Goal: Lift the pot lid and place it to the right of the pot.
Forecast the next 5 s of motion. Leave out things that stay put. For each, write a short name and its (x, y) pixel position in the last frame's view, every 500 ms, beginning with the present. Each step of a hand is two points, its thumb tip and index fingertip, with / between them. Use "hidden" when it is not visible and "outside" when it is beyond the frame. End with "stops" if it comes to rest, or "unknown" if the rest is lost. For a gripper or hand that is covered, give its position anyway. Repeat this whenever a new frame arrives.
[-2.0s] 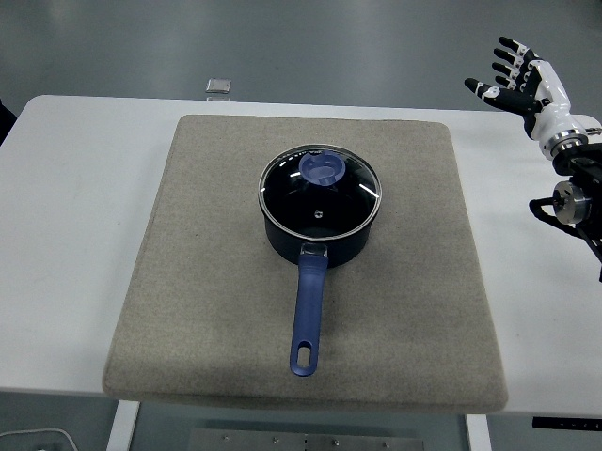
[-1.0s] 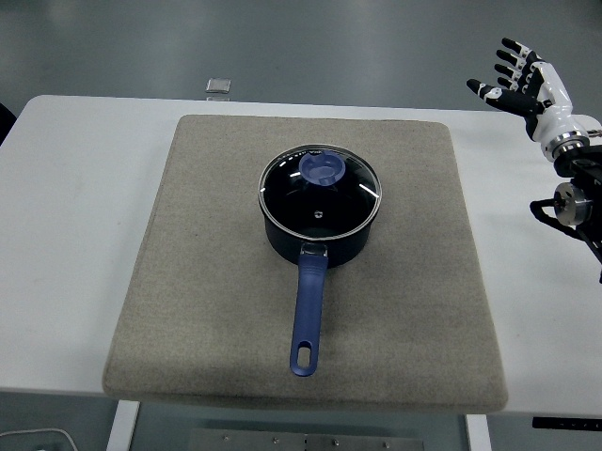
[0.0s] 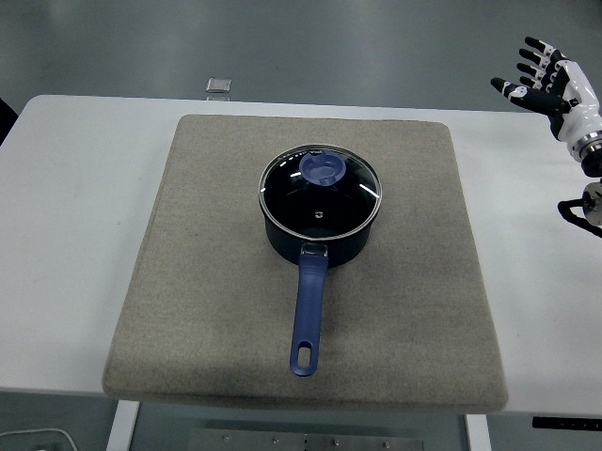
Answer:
white and black robot hand: (492, 81)/(526, 39) (486, 78)/(512, 25) (439, 89)/(435, 20) (384, 103)/(345, 32) (345, 129)/(288, 58) (333, 162)/(269, 105) (349, 173)/(276, 133) (353, 183)/(278, 151) (354, 182)/(279, 153) (361, 184)/(288, 154) (362, 185)/(290, 155)

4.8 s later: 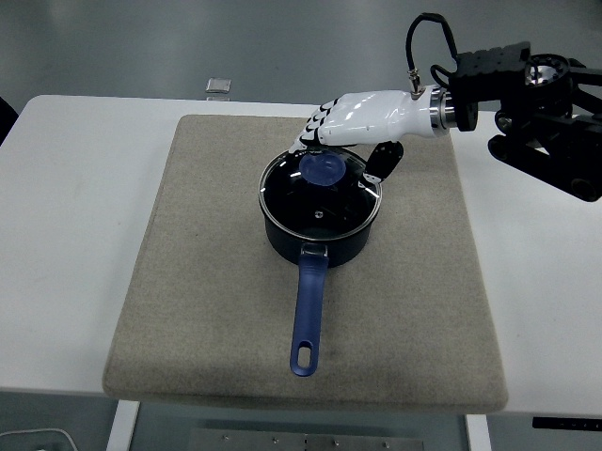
glass lid with blue knob: (320, 192) (320, 192) (320, 192) (320, 192) (320, 192) (319, 192) (320, 193) (323, 192) (319, 181) (333, 151) (372, 119)
white and black robot hand: (361, 182)/(289, 152) (362, 189)/(292, 159) (362, 190)/(292, 160) (362, 191)/(292, 161) (352, 190)/(280, 161) (347, 190)/(276, 164) (346, 191)/(287, 171) (341, 188)/(295, 174) (337, 176)/(291, 163) (345, 149)/(309, 137) (377, 119)/(351, 108)

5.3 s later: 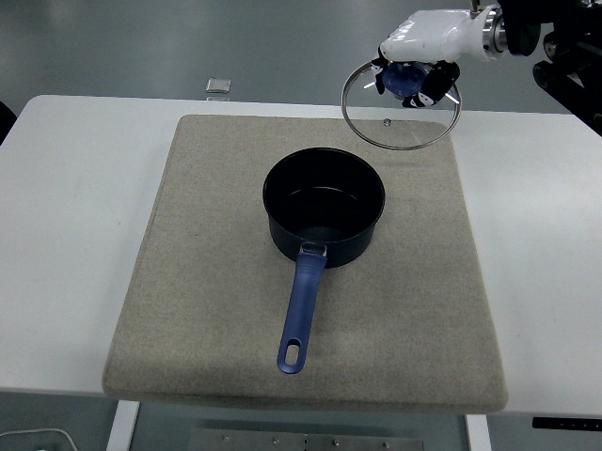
glass lid with blue knob: (401, 103) (434, 118) (450, 142) (466, 160) (469, 169) (467, 179) (464, 182) (455, 184) (452, 187) stops
white and black robot hand: (404, 104)/(380, 92) (435, 118)/(412, 107) (450, 142)/(428, 131) (468, 160)/(446, 149) (471, 169)/(449, 158) (469, 179)/(448, 168) (466, 182)/(446, 172) (459, 184)/(439, 172) (456, 187)/(437, 174) (457, 189)/(422, 156) (465, 185)/(420, 141)

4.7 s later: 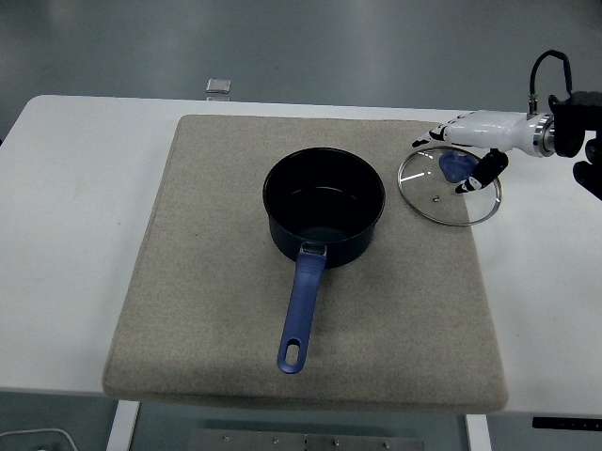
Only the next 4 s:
white and black robot hand: (457, 191)/(413, 145) (469, 182)/(424, 138) (458, 137)/(415, 85) (439, 93)/(418, 33) (423, 61)/(428, 2) (429, 51)/(446, 0) (439, 62)/(462, 10) (455, 44)/(484, 3) (464, 39)/(495, 2)

